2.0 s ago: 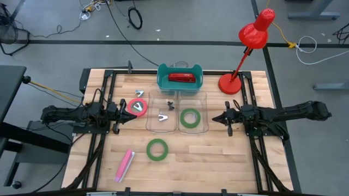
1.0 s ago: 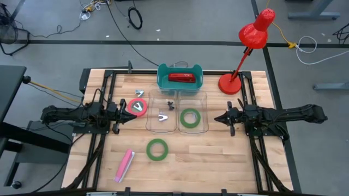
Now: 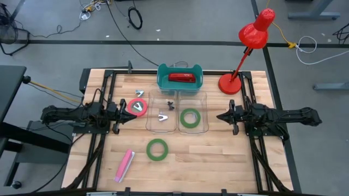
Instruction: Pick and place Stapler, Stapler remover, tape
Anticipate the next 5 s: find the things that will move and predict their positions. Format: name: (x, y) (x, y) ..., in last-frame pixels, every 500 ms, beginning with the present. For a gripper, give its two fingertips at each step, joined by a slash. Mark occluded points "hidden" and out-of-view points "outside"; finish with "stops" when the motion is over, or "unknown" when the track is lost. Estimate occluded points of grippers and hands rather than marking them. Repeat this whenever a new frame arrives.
robot's left gripper: (136, 117)/(136, 117) (136, 117)/(136, 117) (136, 117)/(136, 117) (136, 117)/(136, 117) (136, 117)/(136, 117) (136, 117)/(136, 117) (135, 116)/(135, 116) (134, 111)/(134, 111) (126, 101)/(126, 101) (126, 87)/(126, 87) (137, 91)/(137, 92)

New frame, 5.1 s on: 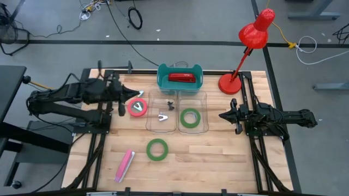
robot's left gripper: (139, 92)/(139, 93) (141, 90)/(141, 90) (138, 81)/(138, 82) (136, 80)/(138, 82) (133, 80)/(138, 86) (135, 83)/(138, 88) (134, 86)/(138, 91) (136, 87)/(140, 92) stops

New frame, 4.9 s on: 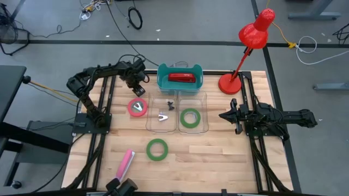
light blue and white staple remover: hidden hidden hidden hidden (139, 89) (141, 87) (148, 89) (154, 95) (158, 101) (161, 106) (160, 107)
robot's left gripper: (136, 88)/(139, 91) (137, 89)/(138, 90) (138, 90)/(138, 90) (136, 91)/(136, 91) (136, 88)/(136, 88) (139, 84)/(139, 84) (145, 86)/(145, 86) (154, 90)/(154, 90) (158, 98)/(158, 98) (159, 103)/(159, 103) (159, 103)/(159, 103)

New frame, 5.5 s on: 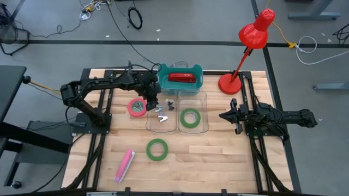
robot's left gripper: (158, 101)/(159, 104) (158, 99)/(159, 104) (155, 97)/(156, 102) (145, 98)/(146, 103) (137, 91)/(138, 96) (135, 91)/(139, 97) (132, 94)/(137, 101) stops

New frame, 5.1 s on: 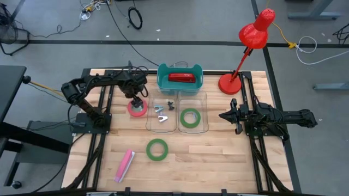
pink tape roll: (137, 107) (137, 107) (137, 107) (137, 107) (138, 108) (135, 105) (136, 99) (144, 94) (160, 91) (171, 93) (180, 97)
robot's left gripper: (131, 96)/(136, 103) (130, 99)/(135, 105) (133, 101)/(135, 104) (133, 101)/(135, 104) (136, 101)/(138, 103) (131, 99)/(132, 101) (129, 95)/(130, 97) (141, 84)/(143, 87) (159, 83)/(160, 86) (175, 87)/(175, 90) (182, 83)/(182, 86)

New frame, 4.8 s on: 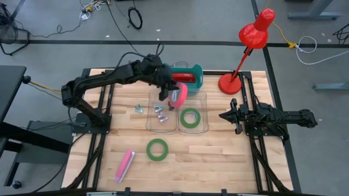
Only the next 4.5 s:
pink tape roll: (178, 95) (184, 100) (188, 104) (191, 106) (194, 107) stops
robot's left gripper: (178, 84)/(178, 88) (185, 86)/(185, 89) (189, 98)/(189, 101) (190, 100)/(190, 103) (190, 98)/(190, 105) (183, 96)/(183, 106) (165, 97)/(166, 107) (156, 102)/(158, 112) (140, 110)/(145, 118) (134, 121)/(137, 131)

